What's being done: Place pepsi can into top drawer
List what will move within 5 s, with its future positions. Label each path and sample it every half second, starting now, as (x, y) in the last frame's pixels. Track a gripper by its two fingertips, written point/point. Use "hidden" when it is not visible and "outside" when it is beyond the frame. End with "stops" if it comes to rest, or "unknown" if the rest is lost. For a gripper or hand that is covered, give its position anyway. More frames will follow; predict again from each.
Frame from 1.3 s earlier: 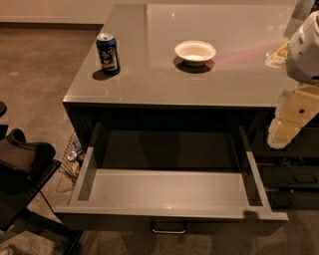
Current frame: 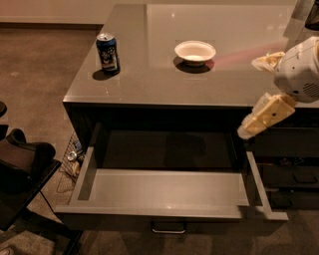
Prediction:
blue pepsi can: (108, 54) (108, 54) (108, 54) (108, 54) (108, 54) (108, 54) (107, 54) (104, 55) (100, 55) (99, 50) (102, 41)
robot gripper: (242, 134)/(254, 63) (211, 84)/(243, 23) (190, 65)/(228, 10) (170, 57)/(205, 10) (142, 45)/(174, 10) (117, 44)/(149, 13) (99, 46)/(128, 21) (83, 51)/(109, 32) (82, 48)/(95, 38) (82, 43)/(95, 33) (83, 34)/(98, 20)

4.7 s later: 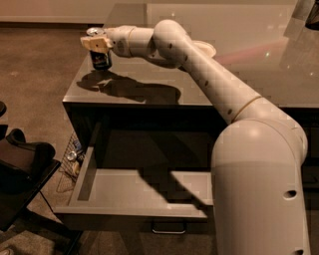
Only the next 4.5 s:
blue pepsi can: (99, 49) (103, 38) (116, 65) (131, 103) (142, 125) (136, 131) (136, 143) (141, 155) (141, 158) (142, 161)
robot gripper: (82, 41)/(95, 31) (83, 30)/(100, 15) (97, 60)/(113, 41) (114, 100)/(129, 80) (126, 121)/(142, 103) (121, 129)/(135, 111) (121, 143)/(133, 126) (127, 156)/(139, 139) (127, 158)/(139, 141) (124, 163)/(141, 137)

